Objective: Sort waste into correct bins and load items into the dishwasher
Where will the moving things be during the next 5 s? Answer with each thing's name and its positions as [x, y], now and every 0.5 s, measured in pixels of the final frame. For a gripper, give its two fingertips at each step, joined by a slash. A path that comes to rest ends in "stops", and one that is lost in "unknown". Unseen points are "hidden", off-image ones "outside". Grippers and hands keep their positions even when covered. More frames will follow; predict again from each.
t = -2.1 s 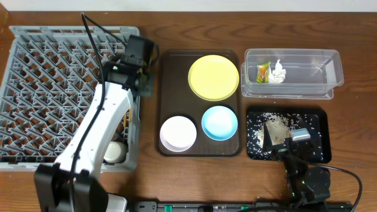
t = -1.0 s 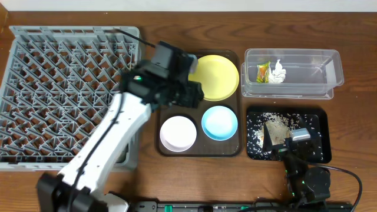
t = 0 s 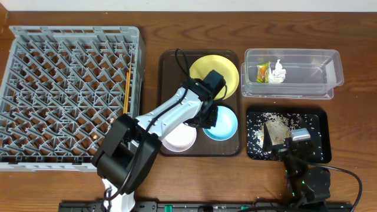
light blue bowl: [220, 123] [199, 101] hidden [100, 61] [99, 61] [99, 61] [101, 62] [111, 65] [120, 77] [122, 80] [122, 80]
left gripper: [209, 123]/[204, 121] [186, 102]/[180, 100] [117, 47]/[115, 44] [92, 63]/[90, 59] [92, 61]/[90, 58] [92, 59]/[90, 56] [93, 60]/[91, 56] [108, 59]/[106, 55] [148, 60]/[145, 51] [170, 114]/[157, 108] [168, 133]/[160, 130]

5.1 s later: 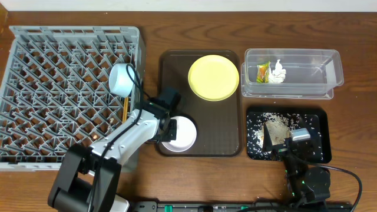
pale pink bowl: [178, 134] [164, 115] [95, 96] [94, 104] [94, 105] [102, 109] [110, 113] [118, 122] stops
yellow plate: [213, 78] [213, 78] [213, 78] [213, 78] [213, 78] [213, 78] [213, 78] [213, 78] [213, 78] [213, 78] [207, 99]
left gripper: [166, 135]/[160, 132] [153, 118]/[147, 116] [84, 101]/[82, 98] [83, 108]/[81, 105] [82, 110]/[80, 106] [92, 116]/[89, 112] [101, 122]/[99, 119] [117, 124]/[111, 112] [179, 93]/[165, 88] [193, 89]/[185, 86] [187, 100]/[182, 97]

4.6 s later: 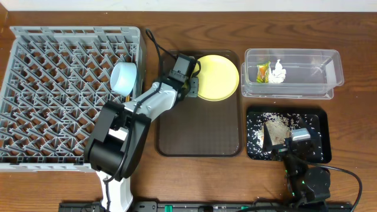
yellow plate: [213, 78] [196, 94] [139, 71] [83, 68] [81, 67] [89, 74] [88, 79] stops
left gripper: [193, 89]/[187, 87] [177, 96]/[172, 94] [124, 80]/[119, 78] [71, 70]/[68, 67] [69, 64]/[65, 62] [80, 64]/[74, 55] [131, 69]/[120, 56] [157, 122]/[127, 113] [163, 138]/[130, 131] [166, 139]/[131, 133] [167, 127]/[131, 121]

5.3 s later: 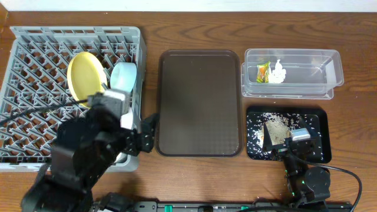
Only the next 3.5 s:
left gripper: [157, 114]/[121, 108] [144, 117]/[103, 114] [144, 121]/[110, 116] [149, 121]/[117, 117] [151, 122]/[120, 118] stops

